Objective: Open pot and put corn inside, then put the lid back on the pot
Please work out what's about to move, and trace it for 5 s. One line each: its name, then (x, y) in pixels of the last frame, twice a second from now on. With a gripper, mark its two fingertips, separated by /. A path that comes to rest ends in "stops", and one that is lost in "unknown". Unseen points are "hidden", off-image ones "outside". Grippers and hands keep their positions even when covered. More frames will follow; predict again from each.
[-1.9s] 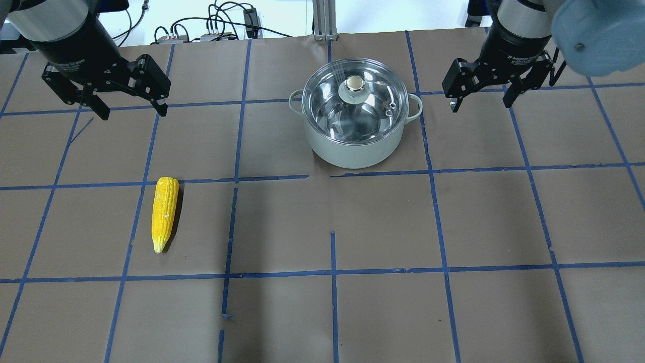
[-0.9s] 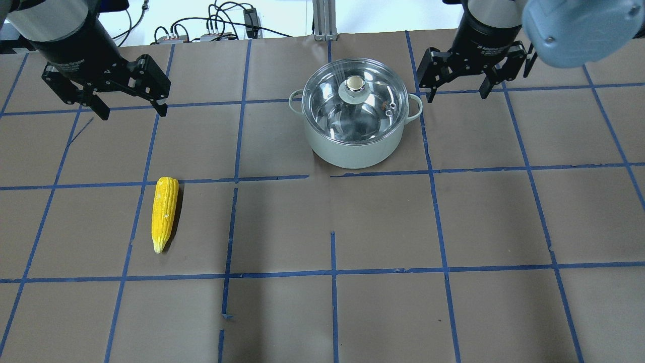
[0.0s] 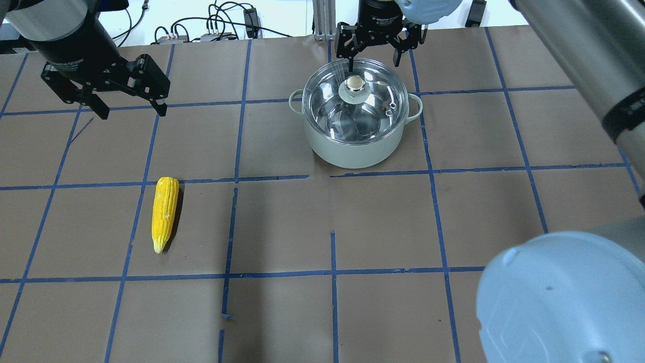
glass pot lid: (355, 100) (355, 100) (355, 100) (355, 100) (355, 99) (371, 92) (412, 94) (458, 102) (472, 108) stops
robot's left gripper: (109, 115)/(163, 112) (109, 115)/(162, 112) (109, 115)/(162, 112) (109, 115)/(162, 112) (109, 115)/(162, 112) (107, 114)/(161, 111) (109, 132)/(160, 129) (137, 164)/(178, 164) (139, 185)/(174, 185) (149, 198)/(181, 198) (160, 197)/(176, 197)
robot's right gripper: (353, 69)/(395, 65) (341, 74)/(380, 70) (337, 85)/(375, 81) (338, 89)/(371, 85) (344, 87)/(365, 85) (353, 80)/(375, 78) (399, 75)/(424, 72) (454, 89)/(480, 86) (464, 93)/(490, 90) stops

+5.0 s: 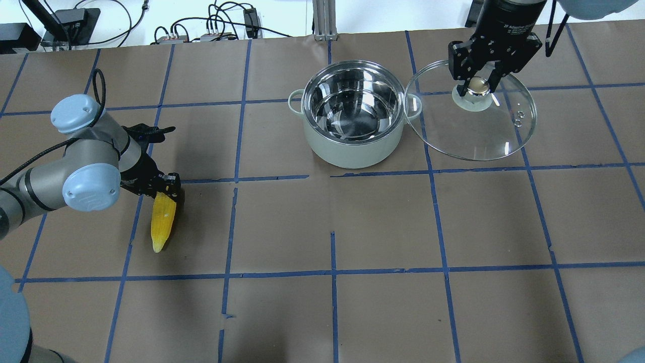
glass pot lid: (471, 108) (469, 108) (468, 108) (468, 108) (479, 107) (483, 107) (484, 107) (471, 103) (405, 97) (361, 95) (353, 99)
yellow corn cob: (163, 213) (173, 192) (208, 148) (272, 102) (326, 86) (340, 97) (344, 108) (346, 110) stops
robot's left gripper: (161, 198)/(176, 197) (172, 168)/(188, 168) (214, 114)/(231, 113) (275, 76)/(289, 76) (319, 65)/(331, 64) (336, 80)/(347, 80) (325, 85)/(354, 84) (283, 65)/(321, 62) (219, 81)/(261, 77) (163, 112)/(211, 110) (146, 123)/(198, 124)
robot's right gripper: (462, 93)/(488, 91) (459, 94)/(485, 91) (459, 94)/(485, 91) (460, 94)/(485, 91) (471, 93)/(497, 91) (476, 92)/(502, 90) (477, 91)/(502, 90) (459, 87)/(484, 85) (380, 76)/(405, 73) (345, 81)/(367, 77) (342, 87)/(363, 83)

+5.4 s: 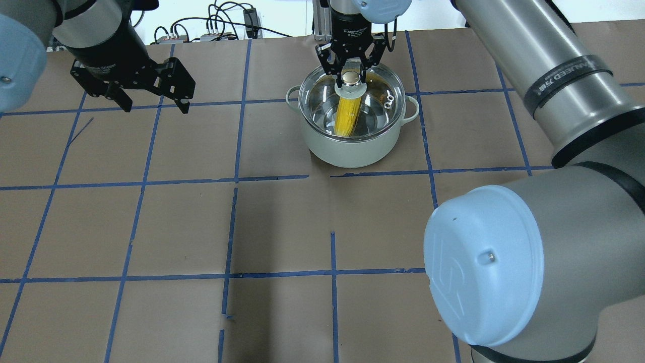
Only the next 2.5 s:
robot's left gripper: (133, 107)/(185, 109) (120, 105)/(173, 104) (118, 116)/(171, 112) (119, 119)/(172, 114) (118, 119)/(171, 114) (111, 112)/(165, 109)
robot's right gripper: (341, 85)/(362, 81) (338, 78)/(368, 72) (337, 73)/(377, 65) (391, 73)/(436, 65) (437, 91)/(486, 87) (442, 104)/(491, 99)

